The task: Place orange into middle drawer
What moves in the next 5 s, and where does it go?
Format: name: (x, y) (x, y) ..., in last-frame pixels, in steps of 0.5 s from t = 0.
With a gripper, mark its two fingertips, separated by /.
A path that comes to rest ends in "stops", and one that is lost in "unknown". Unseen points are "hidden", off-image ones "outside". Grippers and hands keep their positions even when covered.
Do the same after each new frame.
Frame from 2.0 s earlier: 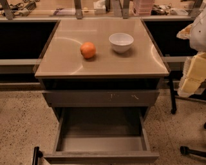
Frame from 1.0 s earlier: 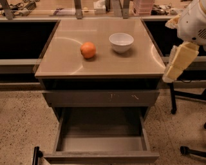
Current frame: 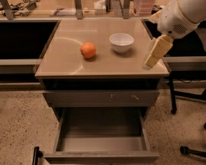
robot gripper with yellow fingers: (145, 67)/(149, 20) (124, 59)/(127, 15) (109, 50)/(109, 11) (103, 49)/(104, 13) (102, 50)/(102, 15) (95, 52)/(98, 19) (89, 53)/(93, 22) (86, 58)/(89, 28) (84, 58)/(86, 33) (82, 57)/(84, 38) (81, 54)/(82, 41)

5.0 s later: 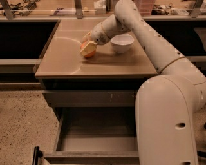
orange: (88, 50) (89, 50) (90, 49) (93, 49) (97, 48) (100, 59) (102, 67) (103, 79) (101, 97) (108, 109) (113, 115)
robot gripper with yellow fingers: (81, 54)/(82, 41) (81, 53)/(82, 42) (82, 53)/(83, 41) (84, 53)/(85, 39) (86, 53)/(87, 37) (88, 65)/(90, 47) (91, 74)/(92, 55) (90, 84)/(95, 67) (87, 101)/(96, 84) (95, 111)/(104, 96) (101, 116)/(110, 104)

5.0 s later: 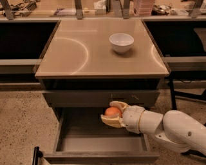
orange: (113, 115) (118, 120) (120, 123) (118, 125) (117, 127) (117, 127) (113, 130) (111, 130) (113, 127) (114, 136) (115, 145)
robot gripper with yellow fingers: (101, 116)/(110, 104) (108, 120)/(116, 110) (111, 121)/(118, 114) (110, 123)/(115, 116) (109, 125)/(114, 118) (109, 126)/(114, 118) (105, 129)/(110, 121) (102, 130)/(108, 121) (103, 127)/(110, 118) (102, 132)/(114, 116) (101, 136)/(117, 114)

